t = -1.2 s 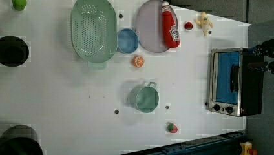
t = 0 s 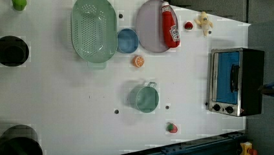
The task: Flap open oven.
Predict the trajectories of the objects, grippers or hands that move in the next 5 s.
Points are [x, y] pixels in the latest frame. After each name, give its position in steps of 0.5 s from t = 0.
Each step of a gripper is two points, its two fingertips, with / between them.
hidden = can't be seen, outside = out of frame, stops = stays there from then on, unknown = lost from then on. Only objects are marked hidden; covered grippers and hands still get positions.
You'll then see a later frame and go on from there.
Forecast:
blue oven door with black handle: [227, 78] [227, 78] [227, 78] [227, 78] [227, 78] [227, 78] [224, 78] [218, 77] [206, 77] [204, 77] [204, 77]
robot gripper: [258, 90]/[258, 89] [249, 97]/[247, 94] [247, 93]/[246, 90] [243, 87]/[243, 85] [237, 81]/[237, 79] [233, 79]/[233, 77] [226, 77]/[226, 75] [213, 77]/[213, 74] [196, 78]/[196, 76] [193, 76]/[193, 74] [204, 65]/[203, 62]

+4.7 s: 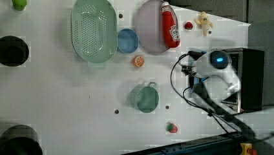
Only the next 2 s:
robot gripper: [192, 74]/[192, 71] [213, 59]/[211, 56] [236, 76]/[234, 73] [250, 85]/[248, 83] [253, 85]/[251, 82]

